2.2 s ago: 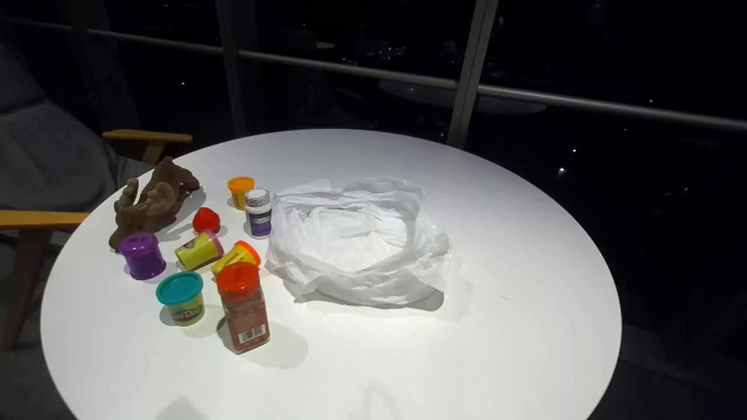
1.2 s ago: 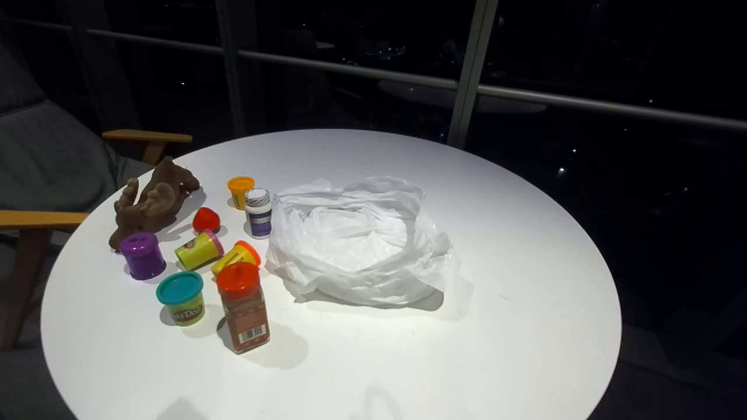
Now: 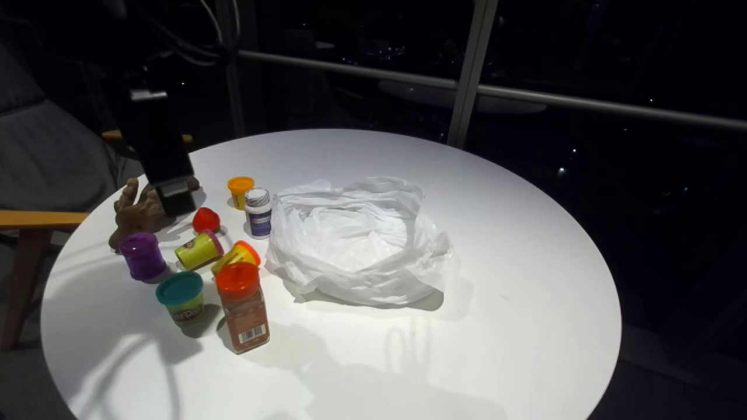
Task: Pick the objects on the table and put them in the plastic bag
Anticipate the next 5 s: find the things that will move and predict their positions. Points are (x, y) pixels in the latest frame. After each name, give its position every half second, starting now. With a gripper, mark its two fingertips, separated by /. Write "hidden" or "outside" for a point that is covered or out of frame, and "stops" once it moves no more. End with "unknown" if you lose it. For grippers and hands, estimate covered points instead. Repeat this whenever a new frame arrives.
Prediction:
spice jar with red lid: (244, 308) (244, 308) (244, 308) (247, 309) (251, 307) (258, 272) (287, 186) (351, 146) (378, 191) (411, 221) (415, 230)
gripper: (183, 209)/(158, 166) (225, 279)/(199, 235) (245, 320)/(219, 271) (247, 324)/(227, 281) (252, 310)/(240, 284) (257, 287)/(245, 263) (295, 143)/(275, 131) (365, 138)/(340, 127) (388, 185)/(366, 173) (425, 220)/(404, 206) (426, 232)/(408, 217)

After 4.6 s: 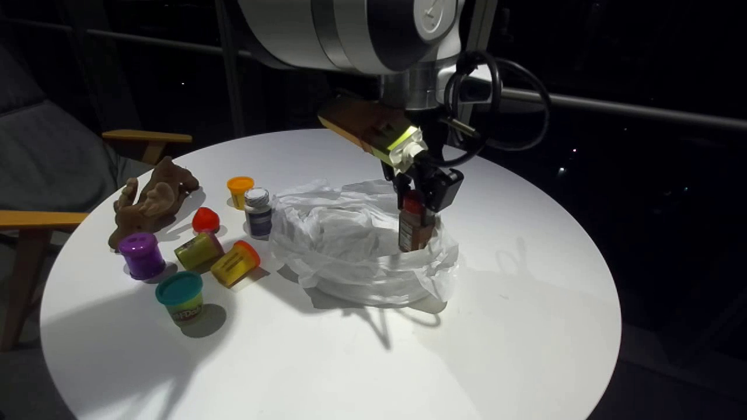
Play-Doh tub with teal lid: (182, 299) (182, 299) (182, 299) (182, 299) (182, 299) (182, 299) (182, 299) (186, 301) (213, 275) (260, 224) (307, 173)
gripper: (427, 224)/(406, 210) (425, 235)/(407, 219) (431, 227)/(401, 202) (371, 177)/(335, 151) (257, 215)/(214, 187) (212, 256)/(162, 231) (197, 294)/(146, 270) (216, 302)/(167, 283) (215, 299)/(189, 287) (253, 201)/(227, 192) (328, 168)/(303, 159)

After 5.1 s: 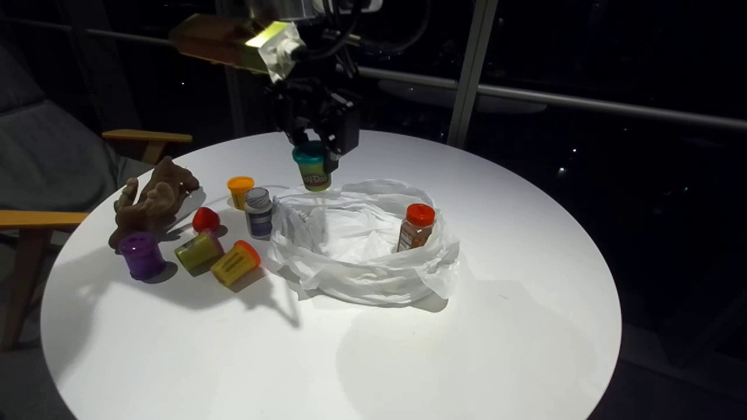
Play-Doh tub with teal lid: (313, 166) (343, 188) (374, 211) (383, 217) (388, 217) (390, 215) stops
yellow tub with red-orange lid: (236, 264) (236, 264) (236, 264) (236, 264) (236, 264) (236, 264) (236, 264) (236, 264) (236, 264) (239, 260) (260, 237)
gripper: (333, 173)/(309, 164) (369, 197)/(348, 187) (390, 220)/(370, 211) (403, 221)/(384, 212) (402, 200)/(366, 184) (357, 181)/(316, 164) (257, 226)/(210, 206) (231, 267)/(182, 245) (240, 277)/(194, 255) (245, 273)/(223, 262) (262, 242)/(243, 231)

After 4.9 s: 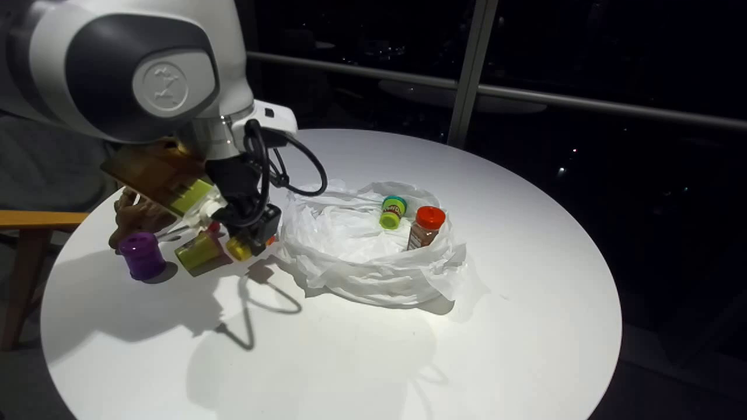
yellow tub with red-orange lid: (251, 240) (315, 217) (373, 198) (385, 213) (396, 229) (403, 237) stops
white bottle with purple label: hidden hidden (259, 213) (259, 213) (259, 213) (259, 213) (259, 213) (259, 213) (259, 213) (261, 212) (285, 193)
gripper: (257, 251)/(238, 241) (328, 196)/(308, 185) (380, 205)/(363, 194) (392, 216)/(376, 205) (407, 228)/(385, 213) (379, 179)/(345, 159) (278, 165)/(243, 144) (261, 201)/(223, 183) (269, 208)/(231, 192) (276, 207)/(244, 194) (276, 201)/(259, 194)

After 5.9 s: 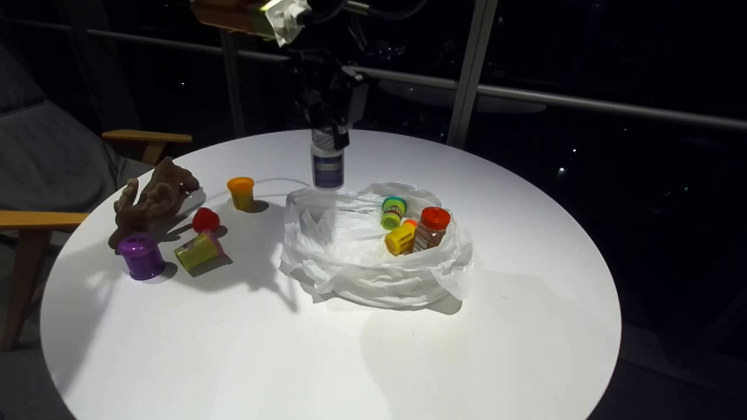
white bottle with purple label: (328, 160) (350, 221) (377, 243) (389, 257) stops
Play-Doh tub with pink lid: (200, 251) (200, 251) (200, 251) (200, 251) (200, 251) (200, 251) (200, 251) (200, 251) (200, 251) (202, 251) (224, 230)
gripper: (343, 147)/(323, 138) (362, 217)/(343, 205) (396, 239)/(378, 225) (403, 254)/(384, 239) (403, 197)/(362, 175) (281, 192)/(243, 172) (247, 218)/(209, 198) (234, 241)/(198, 219) (229, 251)/(194, 229) (224, 255)/(201, 241) (234, 243)/(215, 231)

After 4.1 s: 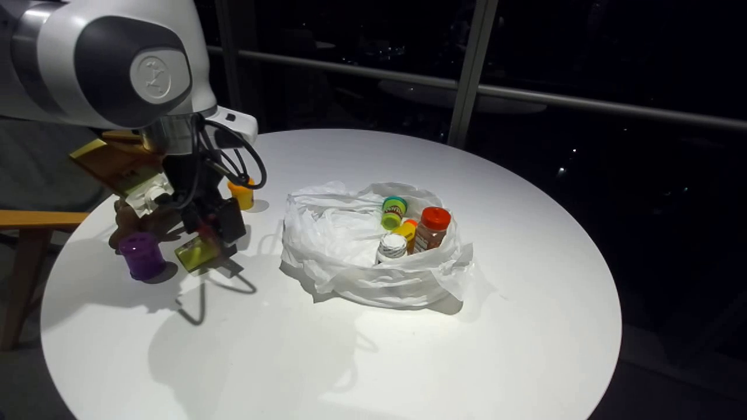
Play-Doh tub with pink lid: (200, 251) (203, 251) (232, 222) (334, 183) (348, 195) (366, 205) (361, 220) stops
gripper: (229, 253)/(194, 231) (223, 254)/(203, 242) (253, 225)/(234, 213) (355, 185)/(333, 175) (364, 196)/(345, 188) (382, 205)/(364, 198) (394, 200)/(364, 190) (367, 175)/(334, 162) (237, 186)/(205, 167) (148, 199)/(115, 178) (129, 225)/(93, 202)

